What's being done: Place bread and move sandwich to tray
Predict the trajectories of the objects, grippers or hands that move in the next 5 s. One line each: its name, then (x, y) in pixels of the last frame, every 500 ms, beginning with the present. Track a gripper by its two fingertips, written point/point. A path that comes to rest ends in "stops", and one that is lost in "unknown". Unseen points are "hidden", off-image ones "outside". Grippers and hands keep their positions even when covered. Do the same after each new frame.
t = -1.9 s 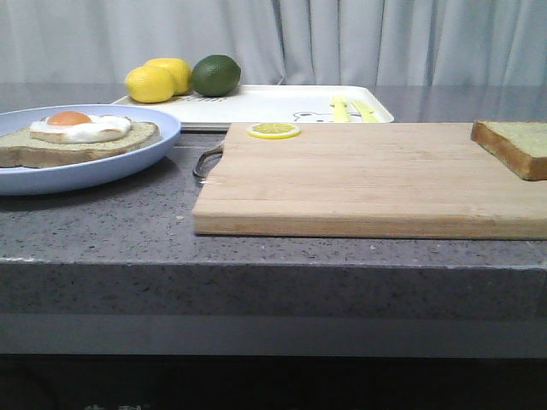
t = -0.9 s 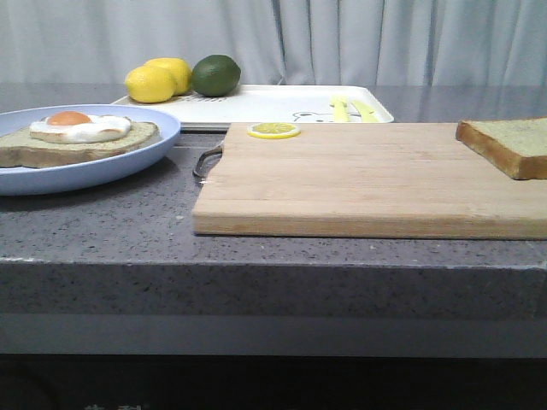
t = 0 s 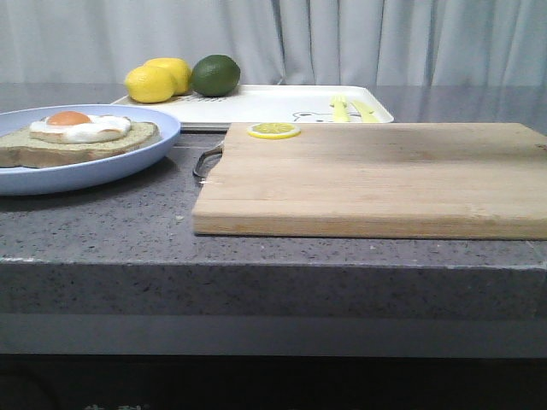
plain bread slice: hidden hidden hidden hidden hidden (59, 77) (63, 91) (71, 105) (79, 110) stops
robot's right gripper: outside outside outside (113, 22)/(118, 33) (128, 39)/(133, 50) (123, 32)/(133, 54) (102, 18)/(123, 61) (141, 55)/(170, 91) outside/(261, 24) outside outside

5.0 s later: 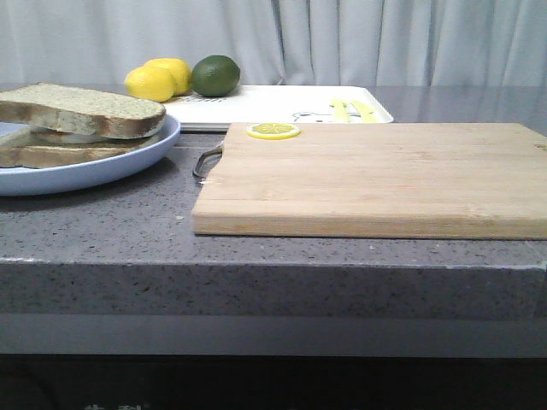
plain bread slice: (79, 110) (79, 110) (79, 110) (79, 110) (79, 110) (80, 106) (84, 85) (87, 63) (124, 28) (171, 46) (219, 65)
blue plate: (63, 149) (63, 149) (63, 149) (63, 149) (63, 149) (64, 146) (70, 126) (76, 107) (111, 61) (157, 78) (203, 95)
bread slice with fried egg: (75, 142) (75, 142) (75, 142) (75, 142) (75, 142) (76, 138) (79, 118) (81, 98) (115, 58) (164, 73) (213, 88)
robot's left gripper: outside outside outside outside outside outside outside outside (17, 13)/(20, 11) (110, 47)/(112, 46) (129, 90)/(130, 89)

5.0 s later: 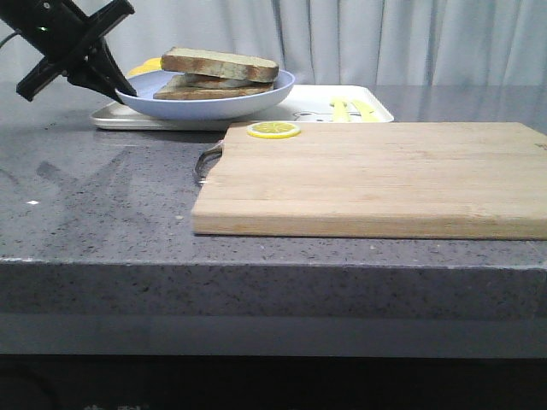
robot's left gripper: (129, 90)/(130, 89) (128, 94)/(140, 82) (101, 38)/(122, 20) outside outside outside outside outside outside outside outside

